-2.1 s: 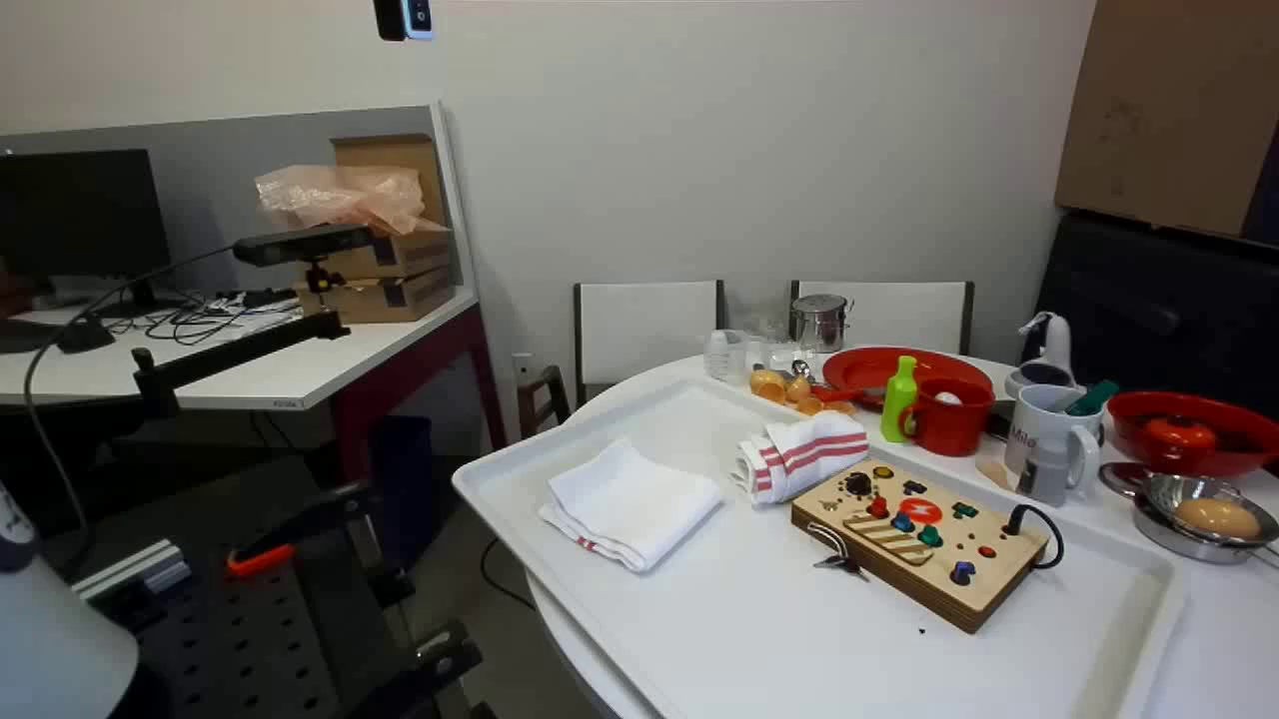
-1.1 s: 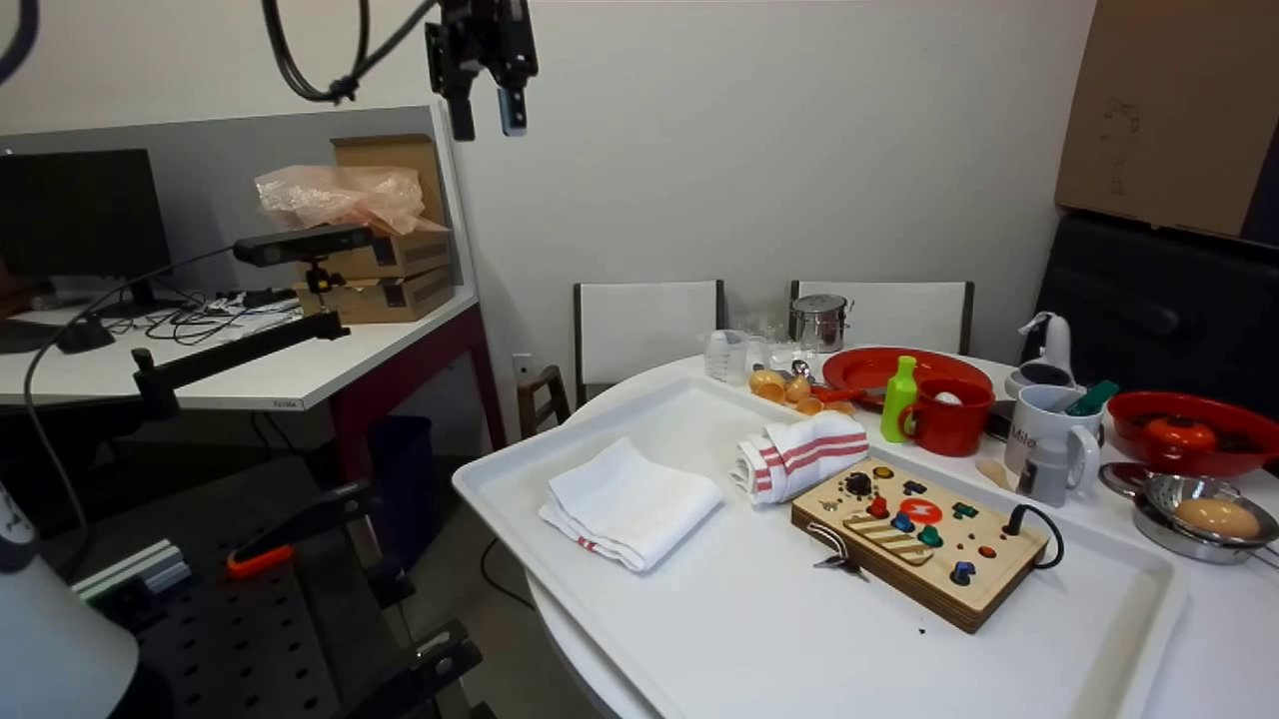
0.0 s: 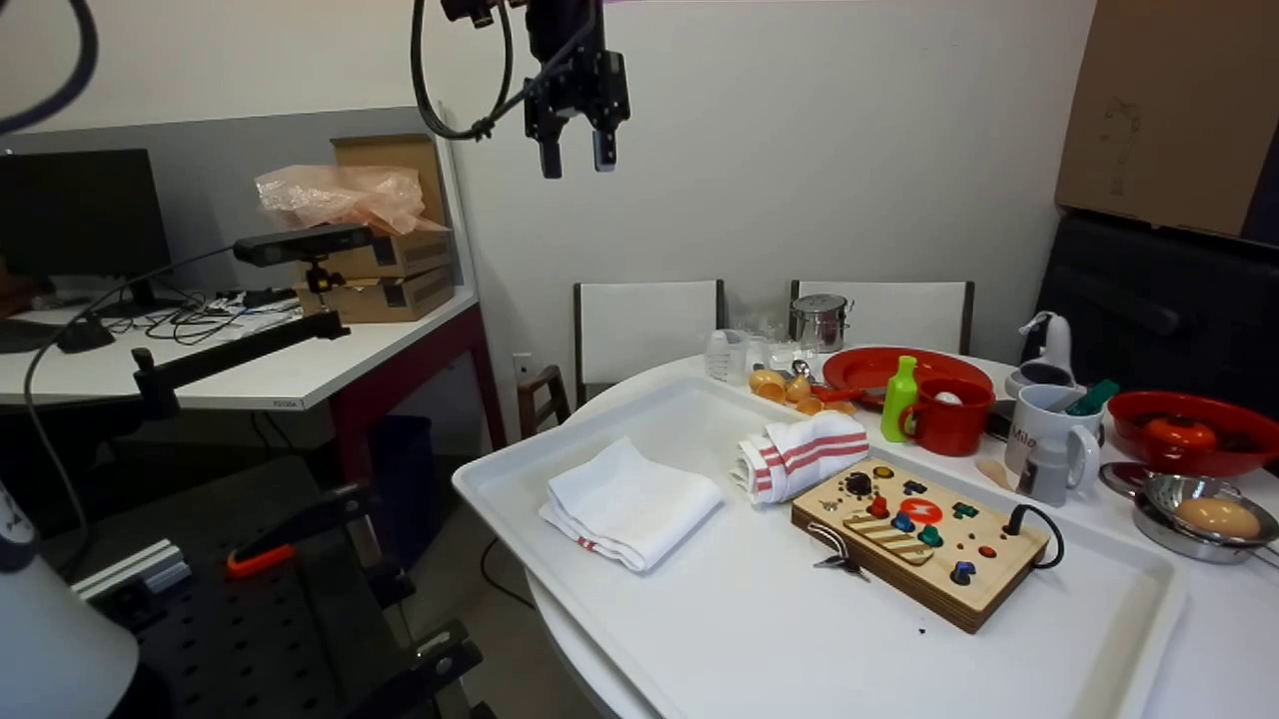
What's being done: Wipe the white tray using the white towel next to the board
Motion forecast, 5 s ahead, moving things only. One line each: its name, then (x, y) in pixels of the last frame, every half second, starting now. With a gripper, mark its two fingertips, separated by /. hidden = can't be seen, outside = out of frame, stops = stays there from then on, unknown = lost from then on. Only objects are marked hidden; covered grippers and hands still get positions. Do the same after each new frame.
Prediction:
gripper: (608, 172)/(559, 180) (677, 214)/(630, 223) (731, 298)/(686, 299) (734, 360)/(694, 347) (739, 366)/(700, 351) (755, 359)/(715, 344) (776, 375)/(734, 359) (784, 410)/(741, 392) (798, 422)/(753, 404) (790, 460)/(746, 440) (781, 475)/(753, 462)

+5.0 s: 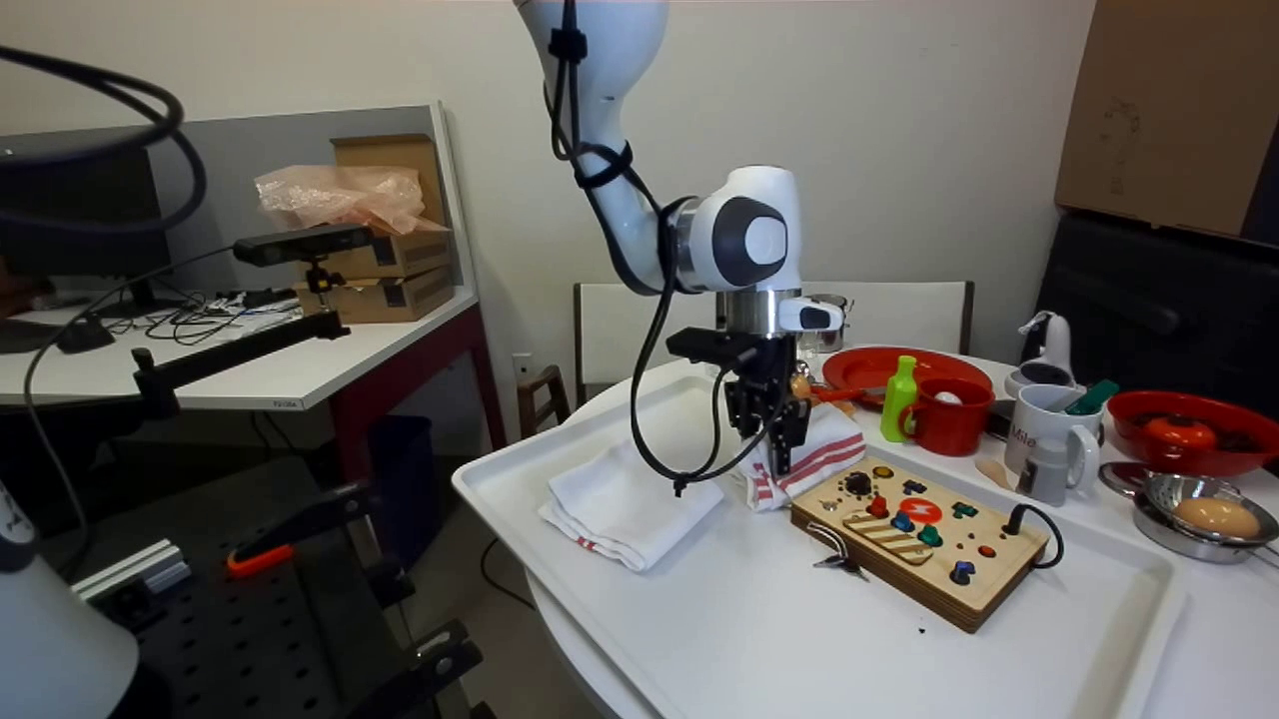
rolled white towel with red stripes: (797, 455) (791, 450) (759, 435) (709, 419) (680, 407) (682, 406) (670, 402) (682, 404) (749, 419) (796, 438) (767, 434)
gripper: (781, 475)/(753, 462) (770, 468)/(760, 463) (739, 451)/(730, 448) (692, 425)/(683, 424) (664, 407)/(654, 406) (669, 411)/(661, 409) (651, 402)/(643, 400) (671, 414)/(663, 413) (737, 435)/(729, 434) (786, 461)/(777, 459) (750, 442)/(742, 441)

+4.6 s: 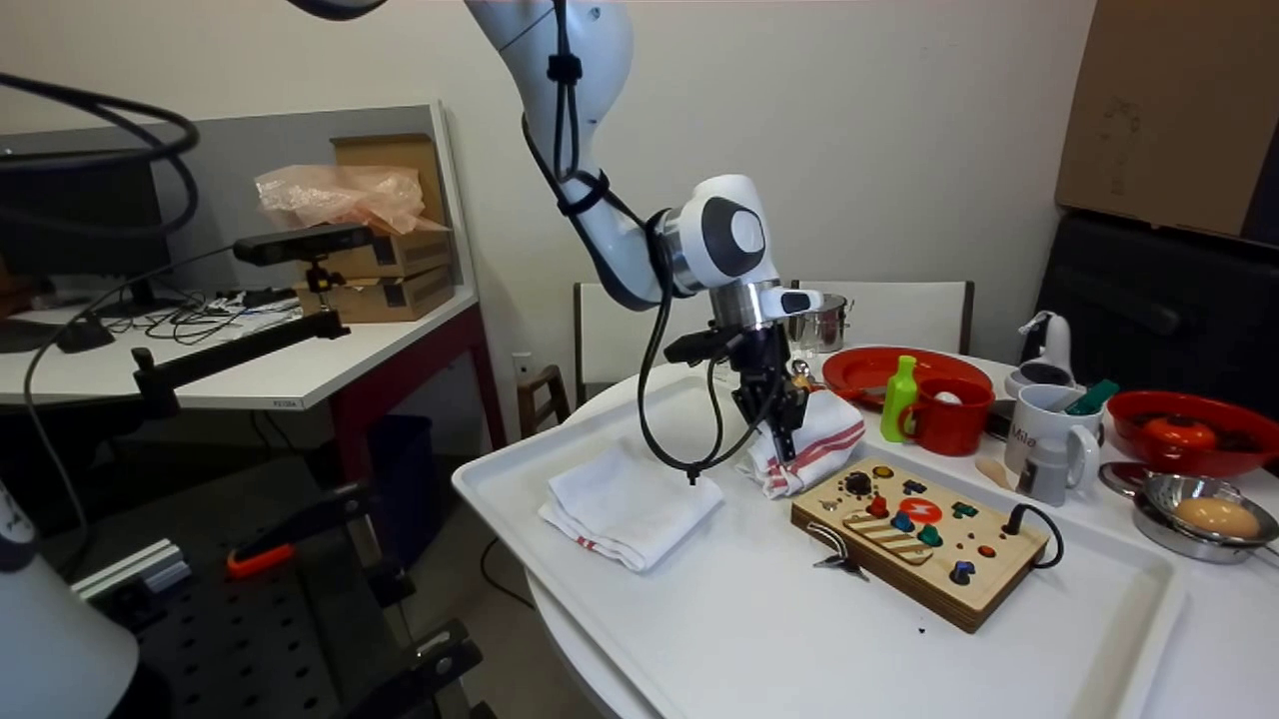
rolled white towel with red stripes: (803, 441) (758, 432) (717, 425) (684, 422) (652, 422) (641, 432) (675, 440) (732, 446) (782, 463) (758, 451) (709, 429)
gripper: (788, 461)/(779, 460) (736, 438)/(728, 437) (705, 442)/(696, 441) (671, 435)/(661, 435) (644, 433)/(634, 433) (626, 449)/(616, 448) (637, 452)/(627, 451) (717, 463)/(707, 463) (772, 484)/(761, 483) (741, 475)/(731, 474) (692, 439)/(683, 439)

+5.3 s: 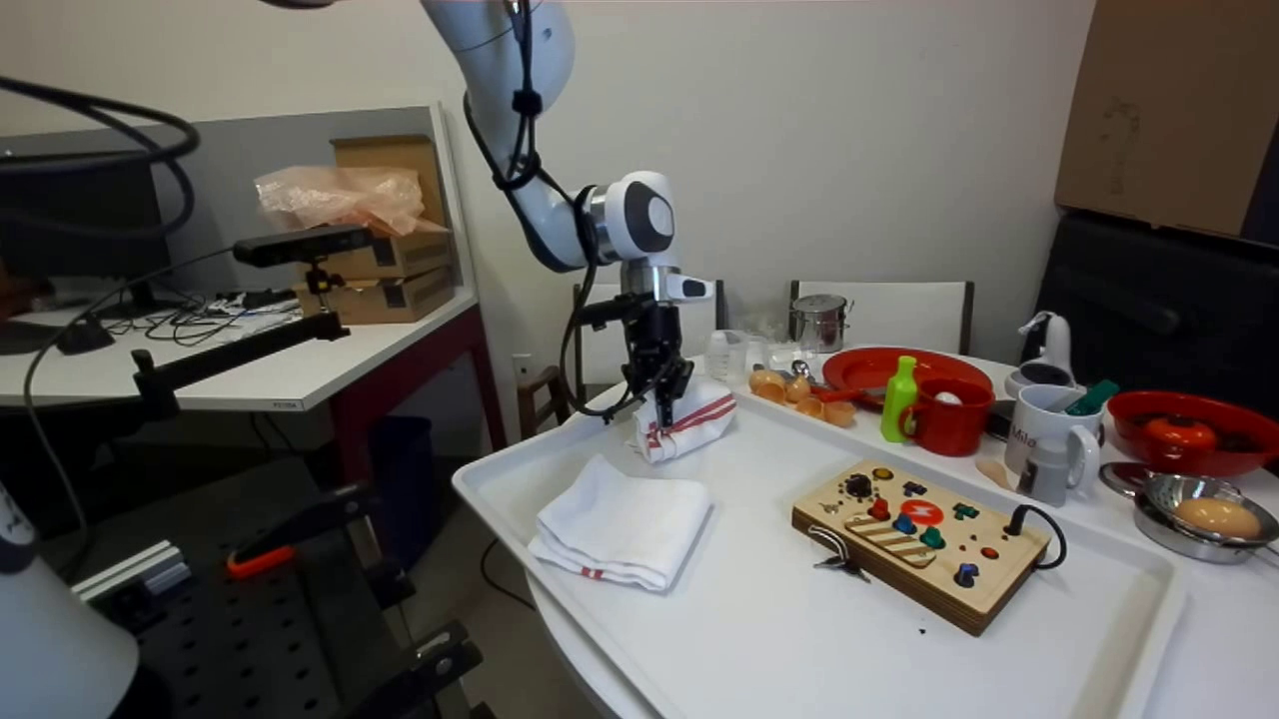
rolled white towel with red stripes: (681, 417) (659, 406) (705, 420) (767, 440) (800, 455) (789, 464) (759, 458) (724, 448) (688, 439) (665, 419) (669, 411)
flat folded white towel: (621, 525) (621, 525) (621, 525) (621, 525) (621, 525) (621, 525) (614, 521) (606, 515) (597, 510) stops
gripper: (668, 428)/(659, 428) (641, 412)/(633, 412) (689, 434)/(681, 434) (756, 460)/(748, 459) (781, 473)/(772, 472) (771, 479)/(763, 476) (722, 476)/(712, 472) (681, 447)/(672, 445) (665, 447)/(656, 446) (647, 428)/(639, 427) (652, 418)/(644, 418)

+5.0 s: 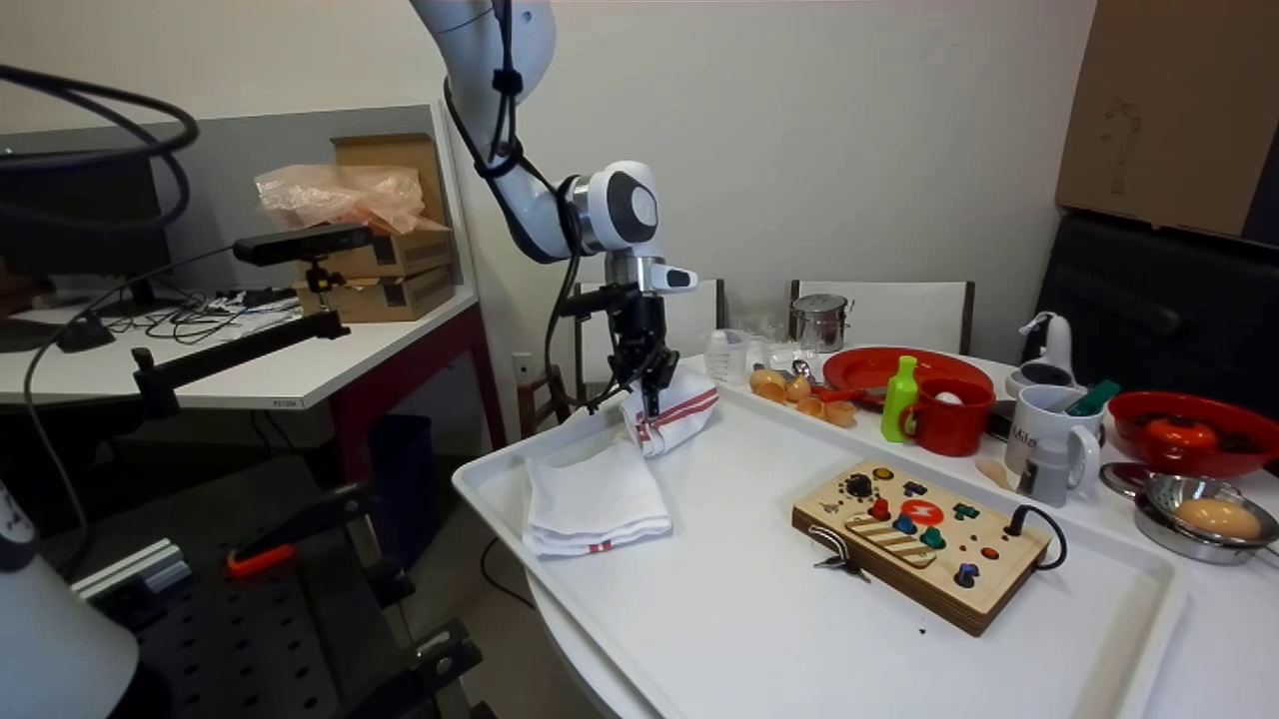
rolled white towel with red stripes: (669, 411) (707, 427) (764, 443) (784, 448) (752, 429) (707, 413) (701, 412) (748, 425) (791, 442) stops
gripper: (652, 418)/(644, 418) (694, 441)/(685, 441) (749, 455)/(741, 455) (779, 475)/(770, 473) (732, 443)/(724, 440) (690, 427)/(682, 424) (679, 423)/(671, 421) (733, 442)/(725, 440) (774, 463)/(765, 460) (778, 465)/(759, 457) (795, 432)/(754, 415)

